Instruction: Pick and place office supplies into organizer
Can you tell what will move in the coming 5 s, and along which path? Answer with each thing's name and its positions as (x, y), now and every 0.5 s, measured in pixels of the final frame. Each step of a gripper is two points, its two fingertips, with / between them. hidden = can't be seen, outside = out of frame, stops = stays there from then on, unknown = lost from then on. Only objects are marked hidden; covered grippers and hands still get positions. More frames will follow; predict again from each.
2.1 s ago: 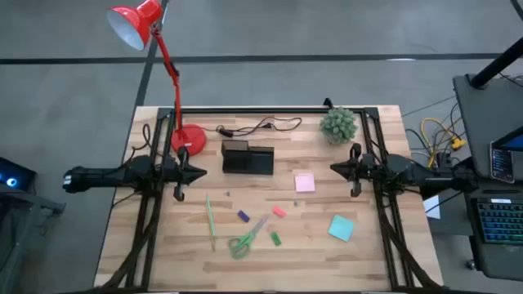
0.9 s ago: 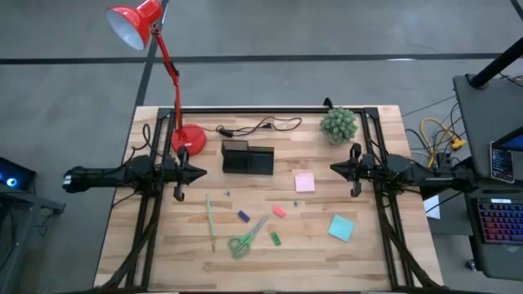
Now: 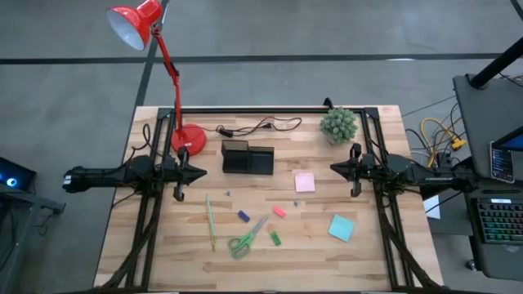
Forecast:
robot's left gripper: (206, 172)/(206, 172) (206, 172)/(206, 172) (206, 172)/(206, 172) (206, 172)/(206, 172) (205, 172)/(205, 172) (205, 170)/(205, 170) (194, 160)/(194, 161) (195, 151)/(196, 161) (199, 147)/(200, 157) stops
robot's right gripper: (330, 167)/(330, 166) (330, 167)/(330, 166) (330, 167)/(330, 166) (330, 167)/(330, 166) (330, 166)/(330, 166) (336, 160)/(336, 159) (340, 153)/(340, 149) (339, 152)/(341, 142) (330, 147)/(333, 137) (318, 159)/(319, 149) (310, 164)/(311, 155)

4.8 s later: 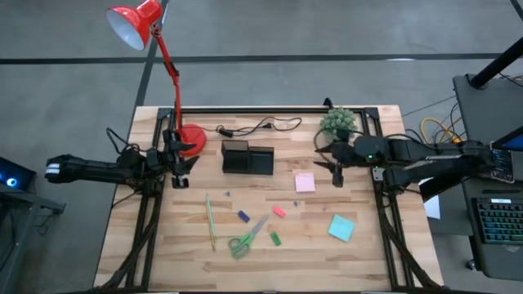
robot's right gripper: (313, 162)/(314, 153) (304, 167)/(306, 158) (302, 178)/(304, 170) (304, 192)/(304, 185) (300, 193)/(300, 187) (302, 194)/(301, 187) (302, 192)/(302, 185) (303, 192)/(302, 187) (305, 188)/(305, 188) (305, 188)/(305, 188) (303, 185)/(303, 184)

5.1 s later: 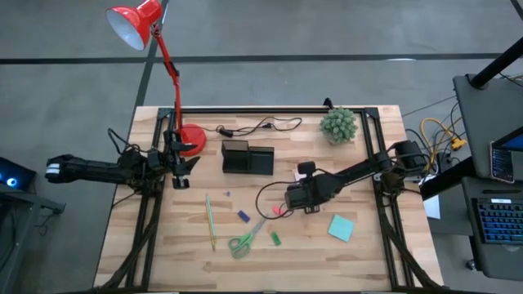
robot's right gripper: (303, 184)/(303, 184) (300, 179)/(300, 179) (290, 171)/(294, 167) (288, 171)/(296, 166) (291, 171)/(299, 166) (293, 172)/(301, 169) (293, 172)/(301, 168) (293, 174)/(301, 170) (297, 175)/(301, 173) (298, 181)/(298, 181) (297, 183)/(297, 183)

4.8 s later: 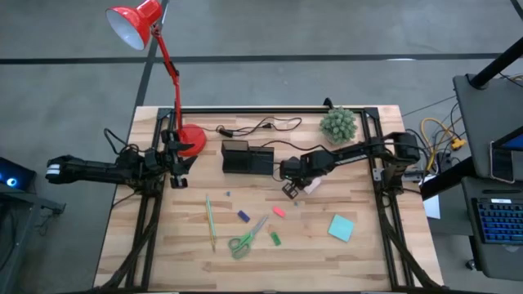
pink sticky note pad: (309, 181) (307, 180) hidden hidden (286, 196) hidden hidden hidden (284, 194) stops
robot's right gripper: (297, 184)/(297, 184) (296, 182)/(296, 182) (294, 175)/(294, 175) (290, 172)/(290, 172) (280, 190)/(280, 186) (277, 207)/(278, 192) (279, 207)/(280, 195) (281, 205)/(282, 193) (282, 201)/(282, 199) stops

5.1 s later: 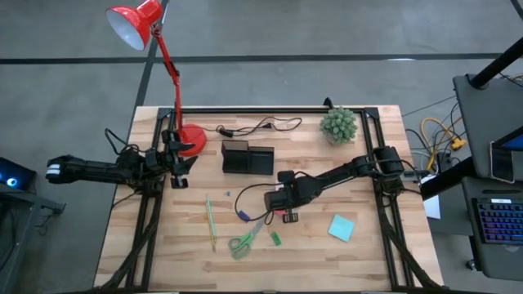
robot's right gripper: (282, 197)/(282, 197) (282, 195)/(282, 195) (280, 193)/(280, 193) (281, 192)/(281, 192) (281, 190)/(281, 190) (282, 188)/(282, 188) (282, 186)/(282, 186) (281, 184)/(281, 184) (277, 197)/(277, 191) (276, 203)/(276, 189) (275, 201)/(276, 189)

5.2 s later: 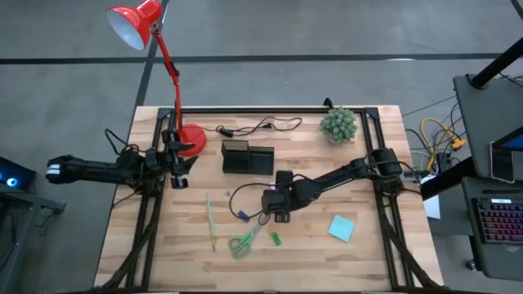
pink sticky note pad: (279, 189) (279, 189) (279, 189) (279, 188) (279, 186) (279, 184) (279, 182) (275, 176) (266, 168) (262, 162) (257, 167)
robot's right gripper: (275, 201)/(276, 189) (276, 200)/(276, 188) (275, 198)/(275, 191) (276, 198)/(276, 198) (278, 196)/(278, 196) (277, 192)/(277, 192) (278, 188)/(278, 188) (275, 183)/(275, 183) (268, 174)/(268, 174) (265, 167)/(265, 167) (264, 167)/(264, 167)

